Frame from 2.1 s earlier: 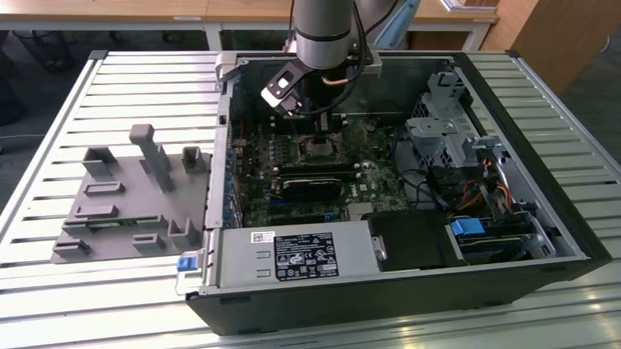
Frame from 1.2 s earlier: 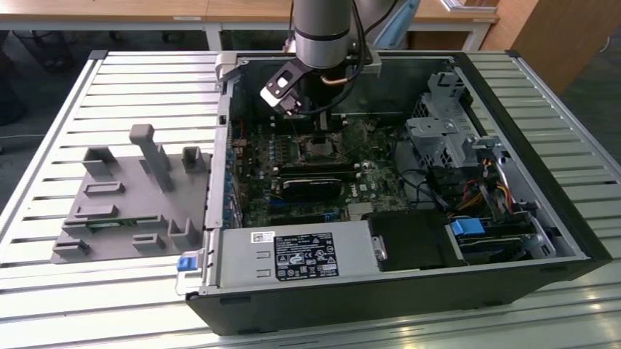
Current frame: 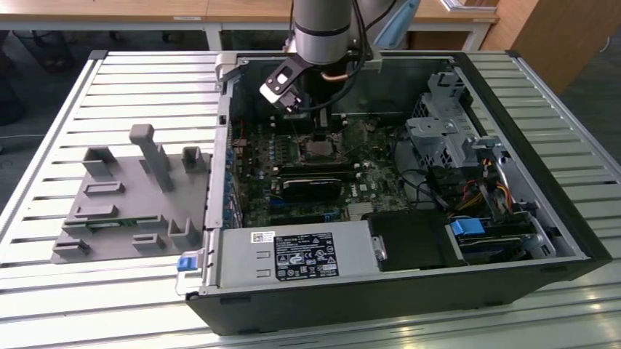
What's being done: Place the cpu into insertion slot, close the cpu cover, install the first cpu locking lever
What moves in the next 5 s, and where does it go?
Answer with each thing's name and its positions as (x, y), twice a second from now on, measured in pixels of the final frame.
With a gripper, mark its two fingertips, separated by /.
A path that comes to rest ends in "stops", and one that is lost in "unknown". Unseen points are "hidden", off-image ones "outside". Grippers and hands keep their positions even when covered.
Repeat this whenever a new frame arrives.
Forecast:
gripper: (318, 146)/(318, 146) (319, 144)/(318, 144) (319, 142)/(319, 142) (319, 140)/(319, 139) (319, 137)/(319, 137) (320, 134)/(320, 134) (320, 132)/(320, 132) (324, 132)/(324, 132) (331, 132)/(331, 132) stops

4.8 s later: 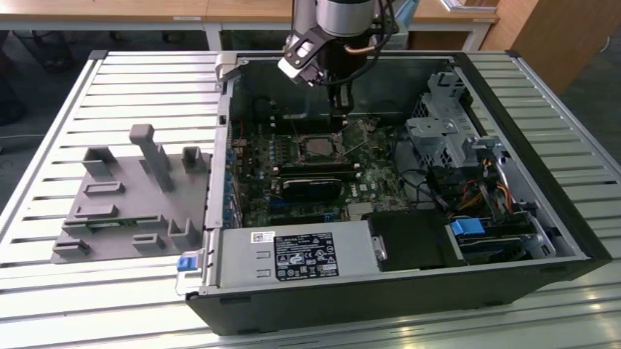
gripper: (334, 130)/(334, 130) (337, 129)/(337, 129) (345, 129)/(345, 129) (350, 129)/(350, 129) (352, 129)/(352, 129) (354, 131)/(354, 130) (357, 131)/(357, 130) (359, 131)/(359, 131) (361, 132)/(361, 131) (365, 132)/(365, 131) (368, 132)/(368, 132)

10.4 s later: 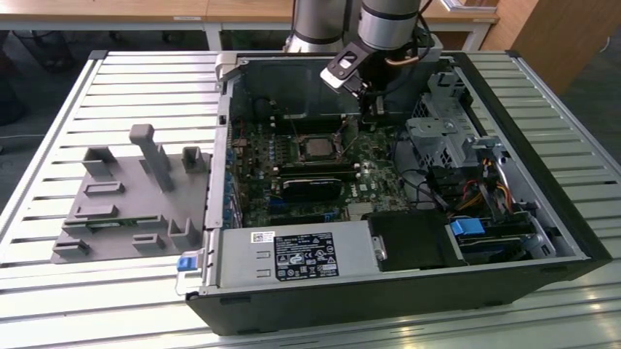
gripper: (362, 136)/(362, 136) (362, 136)/(361, 136) (361, 136)/(361, 136) (360, 136)/(360, 136) (358, 136)/(358, 136) (356, 136)/(356, 136) (355, 136)/(355, 136) (353, 136)/(353, 136) (351, 136)/(351, 136) stops

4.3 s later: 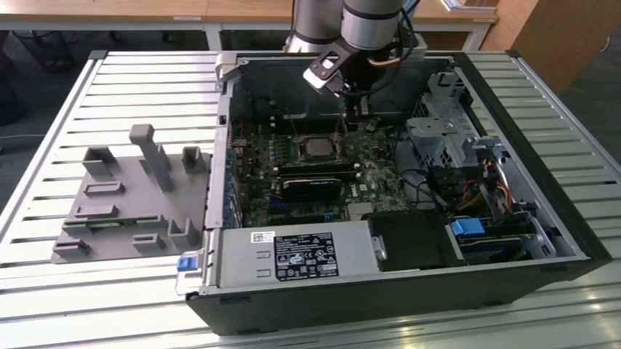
metal CPU socket cover: (341, 133) (338, 134) (335, 134) (332, 135) (329, 136) (325, 138) (323, 141) (320, 144) stops
gripper: (350, 137)/(350, 136) (348, 137)/(348, 136) (346, 137)/(346, 137) (341, 139)/(341, 139) (335, 142)/(335, 141) (329, 143)/(329, 143) (325, 147)/(325, 146) (318, 149)/(318, 149) (313, 150)/(313, 150) stops

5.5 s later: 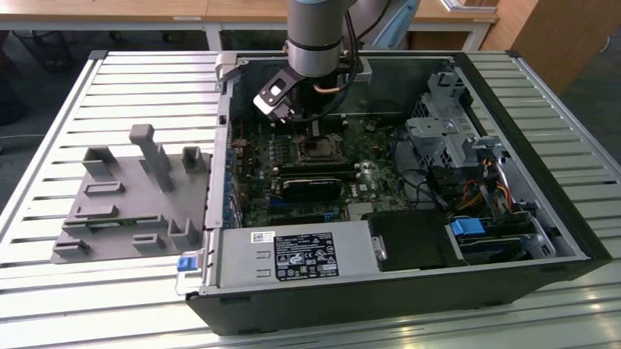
gripper: (309, 154)/(309, 154) (312, 154)/(312, 153) (312, 150)/(312, 150) (315, 150)/(315, 150) (318, 150)/(318, 150) (320, 150)/(320, 150) (321, 150)/(321, 150) (321, 150)/(321, 149) (321, 149)/(321, 148) (321, 147)/(321, 147) (322, 144)/(322, 143)

